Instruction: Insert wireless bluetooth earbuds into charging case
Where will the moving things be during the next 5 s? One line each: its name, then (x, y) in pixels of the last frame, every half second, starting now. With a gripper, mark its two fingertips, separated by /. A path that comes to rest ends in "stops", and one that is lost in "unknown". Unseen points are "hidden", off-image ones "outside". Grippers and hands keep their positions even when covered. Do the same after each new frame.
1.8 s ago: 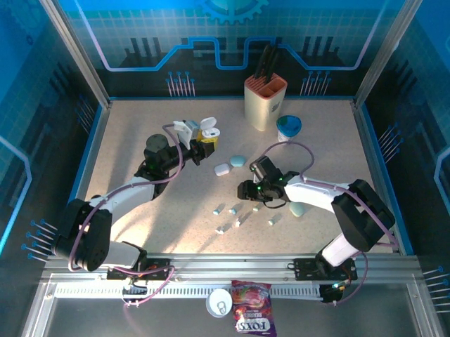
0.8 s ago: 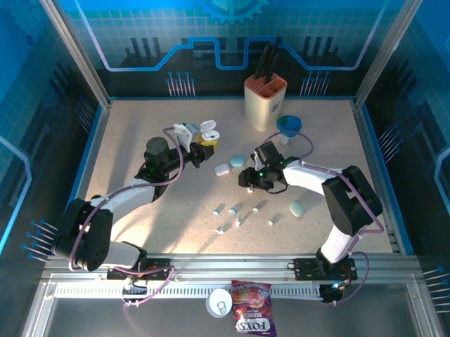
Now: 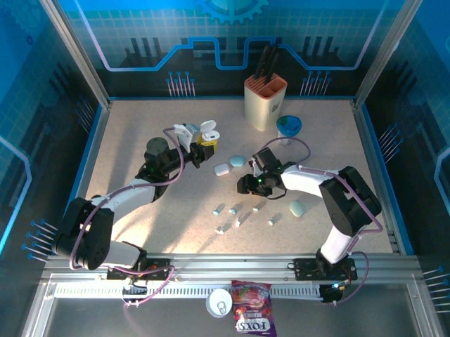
pale pink charging case: (210, 133) (210, 133) (210, 133) (210, 133) (210, 132) (210, 131) (210, 133) (211, 133) (211, 133) (215, 140) (223, 154)
pale pink earbud: hidden (246, 191) (246, 191) hidden (245, 193) (245, 193) (245, 199) (245, 201) (246, 202) hidden hidden
robot's left gripper: (211, 135)/(217, 141) (212, 135)/(217, 141) (212, 135)/(217, 141) (212, 135)/(218, 141) (212, 134)/(218, 140) (211, 134)/(217, 140) (212, 135)/(218, 141) (213, 135)/(218, 141) (214, 135)/(219, 141) (215, 139)/(221, 145) (226, 160)/(230, 168)
robot's right gripper: (240, 188)/(251, 190) (239, 185)/(251, 186) (236, 180)/(248, 182) (240, 192)/(250, 194) (239, 184)/(248, 185) (234, 186)/(243, 186) (239, 194)/(246, 193) (242, 197)/(247, 197) (246, 198)/(249, 197) (252, 182)/(256, 181) (244, 162)/(247, 160)

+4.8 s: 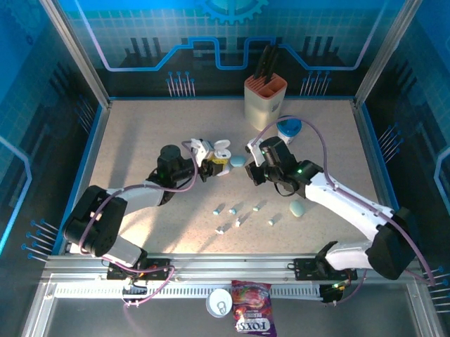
pale pink charging case: (222, 152) (225, 157) (227, 162) (229, 165) (229, 166) (229, 166) (229, 163) (229, 158) (232, 159) (242, 159) (265, 172)
robot's left gripper: (223, 152)/(227, 159) (229, 164)/(232, 172) (230, 166)/(232, 174) (230, 167)/(233, 175) (231, 167)/(233, 175) (231, 168)/(233, 176) (232, 162)/(234, 170) (233, 157)/(235, 165) (233, 158)/(235, 165) (232, 153)/(236, 173) (227, 151)/(234, 171)
robot's right gripper: (249, 165)/(252, 164) (241, 159)/(244, 157) (236, 162)/(239, 160) (233, 164)/(236, 161) (233, 161)/(245, 153) (237, 150)/(251, 147) (241, 154)/(255, 155) (235, 157)/(239, 164) (234, 157)/(235, 159) (241, 156)/(242, 159) (271, 170)/(273, 172)

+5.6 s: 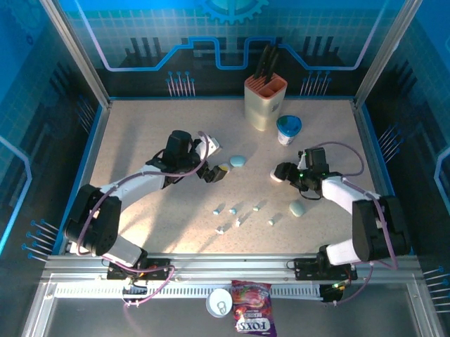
light blue charging case: (238, 161) (238, 161) (238, 161) (238, 161) hidden hidden (228, 144) (229, 145) (230, 146) (234, 147) (239, 146)
robot's left gripper: (214, 149)/(226, 169) (227, 145)/(235, 166) (237, 148)/(239, 167) (240, 154)/(240, 169) (243, 156)/(243, 165) (238, 149)/(243, 155) (228, 141)/(234, 138) (231, 147)/(231, 141) (232, 149)/(231, 142) (229, 146)/(228, 139) (226, 141)/(226, 128)
robot's right gripper: (278, 171)/(291, 179) (274, 170)/(289, 175) (273, 170)/(289, 175) (273, 171)/(288, 177) (272, 172)/(287, 177) (270, 168)/(285, 172) (258, 166)/(273, 165) (238, 160)/(254, 154) (228, 150)/(241, 144) (227, 146)/(233, 143) (232, 143)/(237, 141)

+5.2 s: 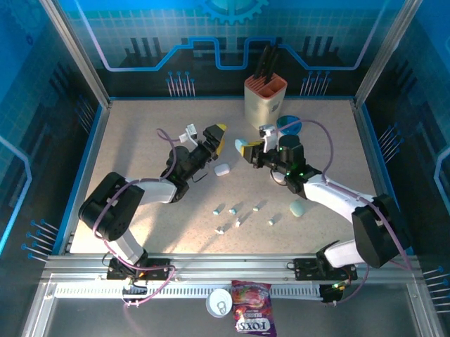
light blue charging case: (241, 146) (242, 152) (244, 158) (235, 162) (230, 164) (231, 164) (229, 163) (227, 161) (226, 161) stops
robot's left gripper: (223, 138)/(226, 127) (206, 130)/(221, 137) (220, 154)/(228, 175) (228, 155)/(231, 179) (232, 158)/(233, 175) (232, 161)/(232, 171) (230, 159)/(231, 167) (226, 160)/(228, 169) (225, 158)/(228, 166) (221, 151)/(225, 165) (223, 152)/(227, 166)
robot's right gripper: (243, 145)/(247, 143) (254, 156)/(256, 157) (251, 157)/(251, 159) (238, 156)/(237, 159) (236, 157)/(235, 160) (236, 158)/(235, 162) (239, 150)/(237, 159) (237, 147)/(237, 156) (227, 155)/(227, 159) (229, 152)/(228, 155) (230, 152)/(229, 155)

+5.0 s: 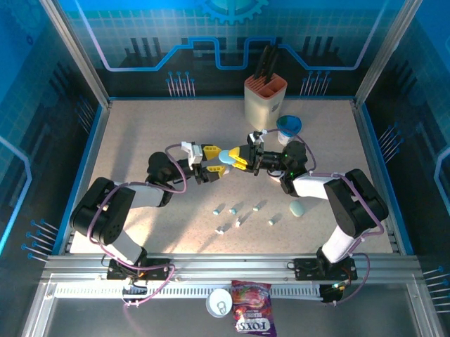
light blue charging case: (227, 157) (226, 156) (224, 156) (225, 158) (227, 160) (227, 162) (226, 164) (226, 164) (226, 162) (226, 160) (213, 146)
robot's left gripper: (223, 152)/(227, 166) (225, 151)/(228, 164) (226, 152)/(229, 164) (227, 155)/(228, 163) (229, 158)/(230, 166) (230, 162)/(231, 171) (229, 164)/(230, 172) (229, 166)/(230, 174) (229, 165)/(229, 174) (228, 162)/(229, 170) (227, 159)/(228, 168)
robot's right gripper: (230, 152)/(229, 155) (229, 151)/(228, 154) (226, 151)/(225, 155) (226, 150)/(225, 160) (234, 146)/(241, 149) (223, 167)/(238, 151) (226, 162)/(243, 146) (227, 152)/(246, 137) (232, 151)/(252, 137) (249, 167)/(267, 163) (239, 192)/(255, 193)

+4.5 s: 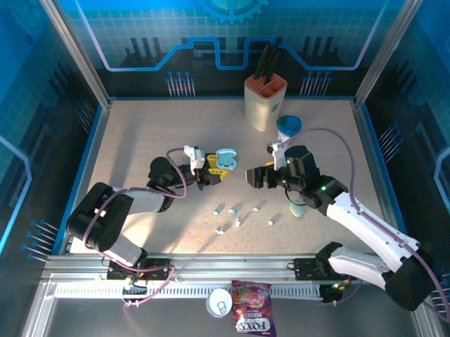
light blue charging case: (226, 160) (213, 146) (200, 133) (192, 125) (188, 120) (185, 118) (185, 118) (186, 119) (196, 129) (210, 145) (218, 152)
robot's left gripper: (228, 162)/(229, 170) (227, 159)/(228, 168) (208, 142)/(212, 149) (188, 123)/(193, 129) (187, 122)/(192, 127) (188, 121)/(192, 127) (188, 121)/(192, 127) (189, 123)/(193, 128) (192, 126)/(196, 131) (212, 148)/(215, 154) (221, 156)/(223, 162)
robot's right gripper: (249, 168)/(267, 164) (239, 192)/(255, 193) (220, 204)/(234, 193) (207, 212)/(218, 197) (213, 212)/(220, 201) (214, 211)/(219, 202) (215, 208)/(218, 203) (219, 202)/(222, 200) (248, 187)/(251, 187) (251, 177)/(255, 177) (255, 173)/(259, 174)

